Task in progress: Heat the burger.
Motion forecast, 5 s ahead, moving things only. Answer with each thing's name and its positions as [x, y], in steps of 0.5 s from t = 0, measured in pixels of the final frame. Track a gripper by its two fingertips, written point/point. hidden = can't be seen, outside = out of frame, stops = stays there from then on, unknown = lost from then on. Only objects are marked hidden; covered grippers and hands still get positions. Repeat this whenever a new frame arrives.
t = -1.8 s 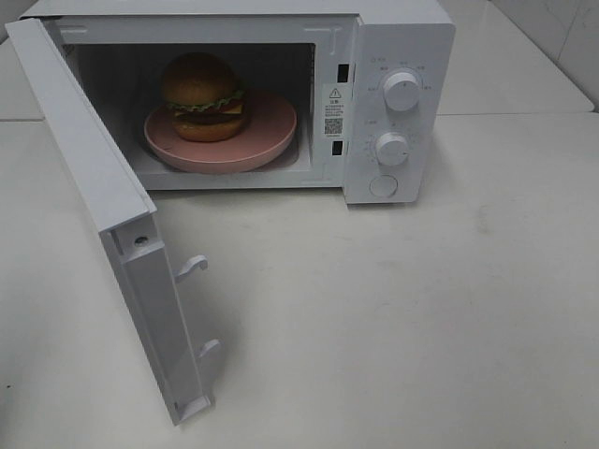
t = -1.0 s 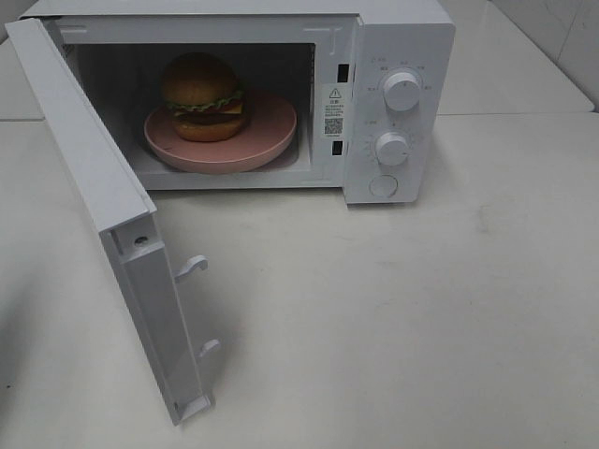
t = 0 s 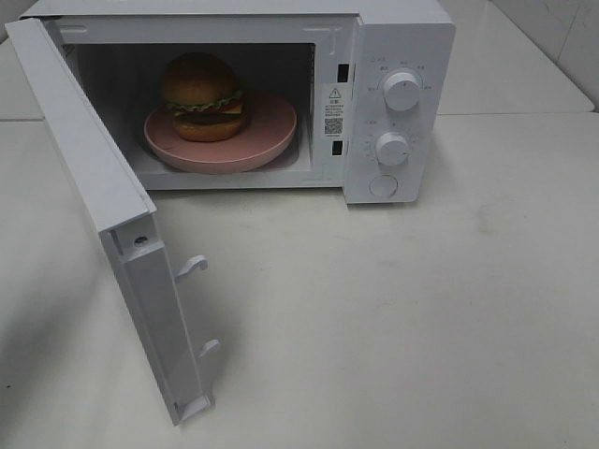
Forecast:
white microwave door: [105, 208] [111, 205] [145, 184] [191, 144] [196, 130] [199, 118] stops
left gripper: outside [40, 135]/[47, 146] [95, 132]/[102, 143] [167, 112]/[175, 120] [209, 98]/[219, 104] [242, 88]/[253, 91] [233, 88]/[244, 91] [275, 163]/[290, 198] [160, 218]/[219, 241] [34, 254]/[137, 258] outside

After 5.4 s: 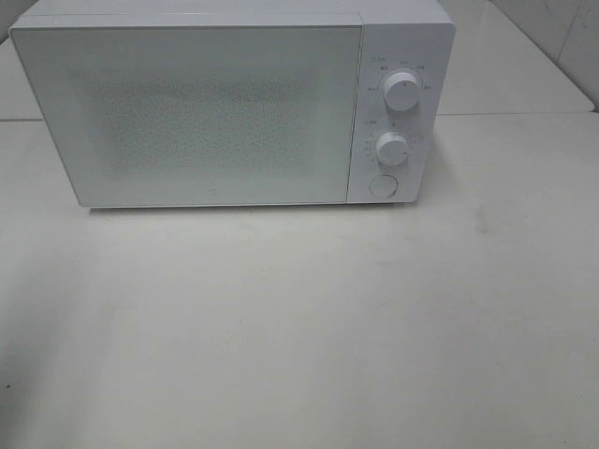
right gripper: outside outside outside outside outside outside outside outside outside [530, 137]/[580, 125] [503, 118]/[560, 112]

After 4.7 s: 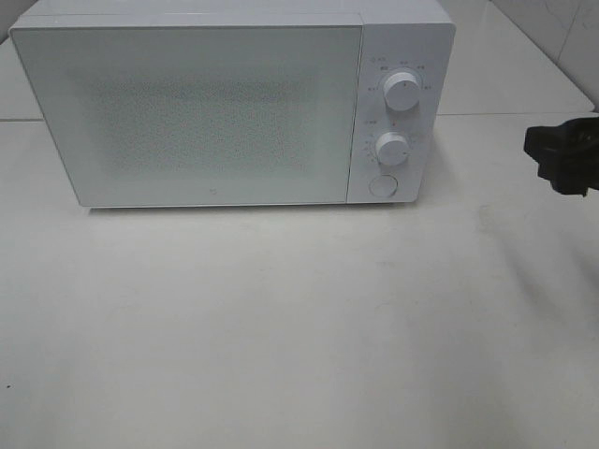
right gripper: [530, 137]/[580, 125] [487, 119]/[551, 113] [447, 142]/[520, 138] [413, 168]/[485, 170] [394, 156]/[462, 159] [374, 145]/[440, 148] [368, 141]/[426, 145] [372, 143]/[418, 147] [376, 145]/[410, 148] [379, 141]/[406, 155] [385, 135]/[400, 161]

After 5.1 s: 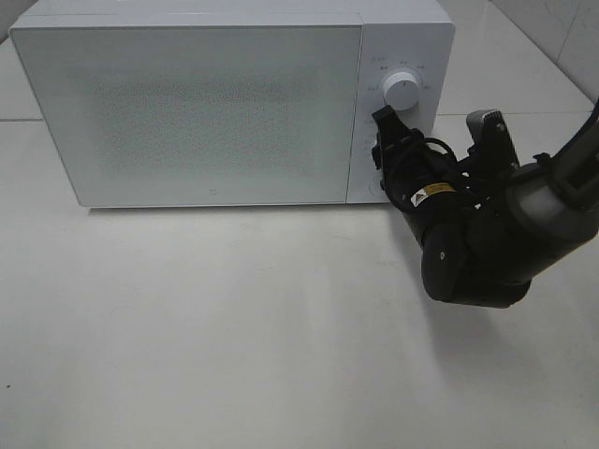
right gripper: [387, 134]/[398, 163] [392, 133]/[391, 164] [396, 134]/[387, 164] [397, 134]/[386, 163] [388, 135]/[385, 180] [376, 137]/[385, 201] [352, 198]/[364, 202] [347, 249]/[361, 201] [428, 260]/[439, 191] [520, 269]/[556, 178] outside

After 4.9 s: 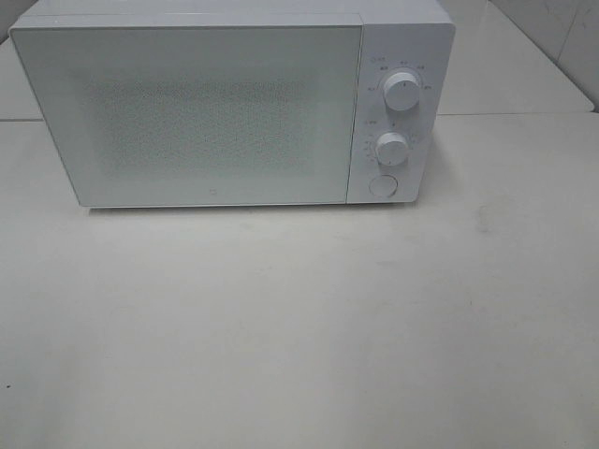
right gripper: outside outside outside outside outside outside outside [512, 82]/[558, 67] [496, 140]/[541, 140] [430, 191]/[457, 197] [389, 203]/[408, 210]

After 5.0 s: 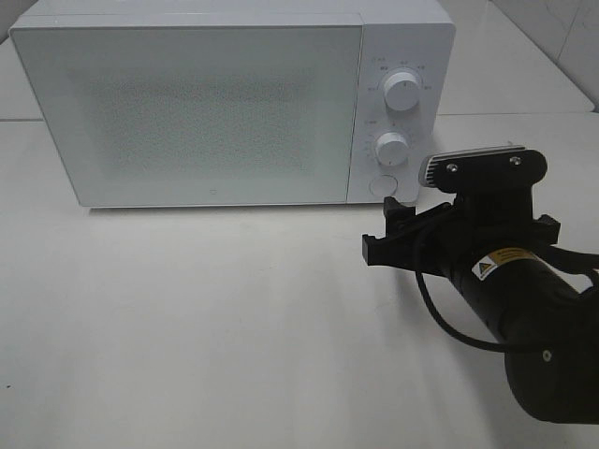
right gripper: [389, 203]/[408, 210] [391, 205]/[409, 210] [407, 198]/[419, 204] [417, 211]/[419, 225] [409, 217]/[412, 230] [397, 200]/[399, 212] [383, 190]/[385, 201] [381, 184]/[382, 193] [383, 180]/[385, 189] [383, 180]/[385, 189] [378, 181]/[380, 190]

